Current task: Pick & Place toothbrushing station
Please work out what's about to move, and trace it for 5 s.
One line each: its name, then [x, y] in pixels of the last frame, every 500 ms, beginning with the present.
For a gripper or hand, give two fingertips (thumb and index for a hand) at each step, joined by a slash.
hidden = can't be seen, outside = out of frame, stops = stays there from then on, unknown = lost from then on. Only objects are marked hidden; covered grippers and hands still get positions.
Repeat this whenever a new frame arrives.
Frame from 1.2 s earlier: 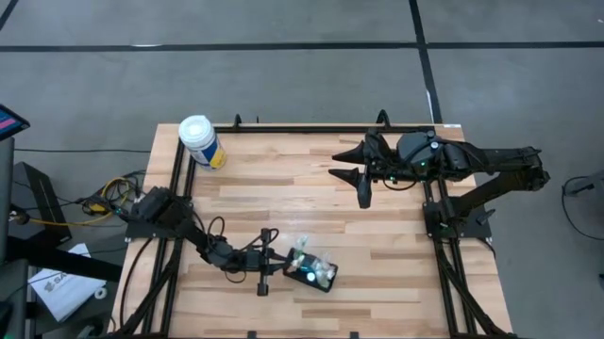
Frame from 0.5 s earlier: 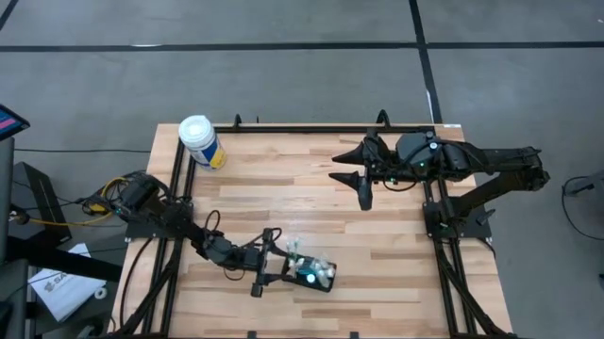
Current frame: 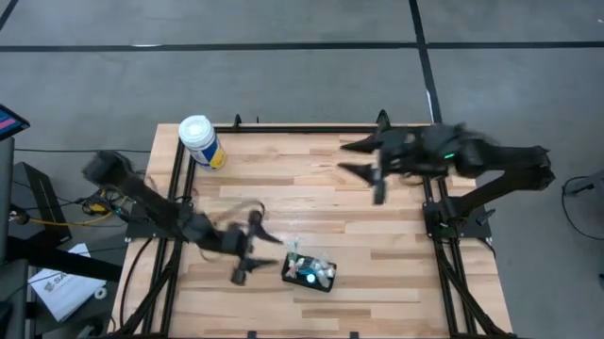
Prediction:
robot's left gripper: [286, 246]/[281, 264] [172, 157]/[160, 170] [188, 163]/[185, 177] [200, 167]/[198, 181] [228, 191]/[227, 202] [236, 212]/[233, 223] [239, 216]/[237, 227] [241, 218]/[239, 230] [232, 206]/[228, 217] stops
robot's right gripper: [335, 166]/[337, 151] [395, 168]/[394, 155] [459, 163]/[455, 148] [446, 174]/[443, 159] [397, 187]/[397, 176] [380, 197]/[383, 185] stops

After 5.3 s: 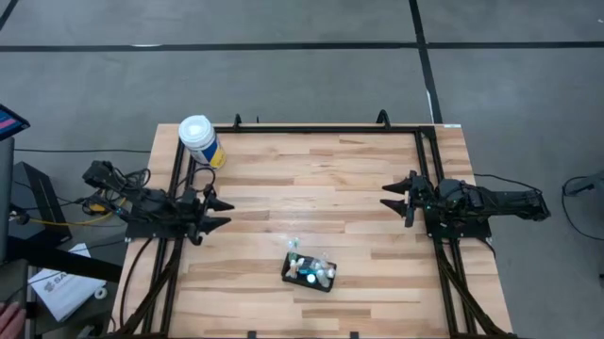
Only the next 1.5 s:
human hand: [2, 304]/[17, 302] [1, 305]/[10, 301] [1, 307]/[6, 303] [1, 310]/[5, 305]

